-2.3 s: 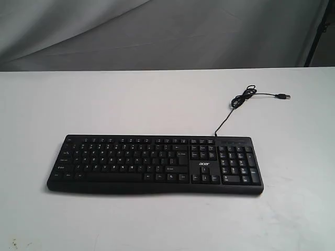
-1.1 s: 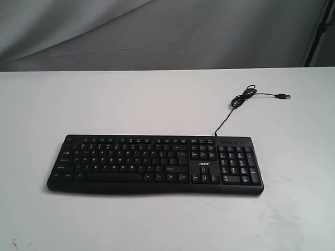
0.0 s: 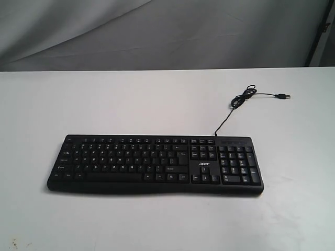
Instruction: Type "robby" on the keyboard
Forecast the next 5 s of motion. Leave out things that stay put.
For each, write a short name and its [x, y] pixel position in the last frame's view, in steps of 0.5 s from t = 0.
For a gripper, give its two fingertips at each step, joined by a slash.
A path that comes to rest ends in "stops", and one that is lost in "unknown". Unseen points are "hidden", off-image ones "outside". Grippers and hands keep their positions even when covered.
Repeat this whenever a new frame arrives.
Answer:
robot's right gripper: outside outside [137, 100]/[137, 100] [94, 130]/[94, 130] [82, 148]/[82, 148] [87, 147]/[87, 147] [94, 145]/[94, 145] [96, 148]/[96, 148] [97, 150]/[97, 150] [98, 148]/[98, 148] [115, 141]/[115, 141]

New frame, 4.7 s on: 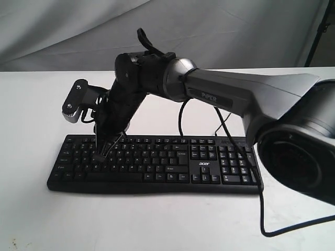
robot's right gripper: [99, 140]/[99, 140] [132, 143]/[132, 143] [139, 145]/[139, 145] [139, 147]/[139, 147] [139, 149]/[139, 149] [140, 149]/[140, 149] [138, 144]/[138, 144] [109, 155]/[109, 155] [105, 163]/[105, 163] [105, 161]/[105, 161] [107, 160]/[107, 160]

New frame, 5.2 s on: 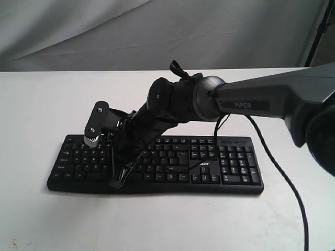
robot's right gripper: [107, 161]/[107, 161] [108, 161]/[108, 161] [109, 164]/[109, 164] [108, 159]/[108, 159] [108, 159]/[108, 159] [110, 165]/[110, 165] [108, 151]/[108, 151] [112, 146]/[112, 146] [115, 149]/[115, 149] [116, 150]/[116, 150] [109, 131]/[109, 131]

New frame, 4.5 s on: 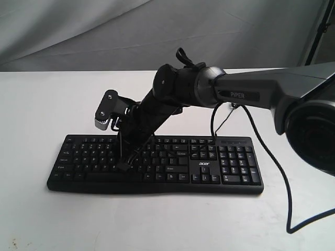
robot's right gripper: [116, 150]/[116, 150] [109, 131]/[109, 131] [107, 72]/[107, 72] [149, 17]/[149, 17] outside outside outside outside outside outside outside

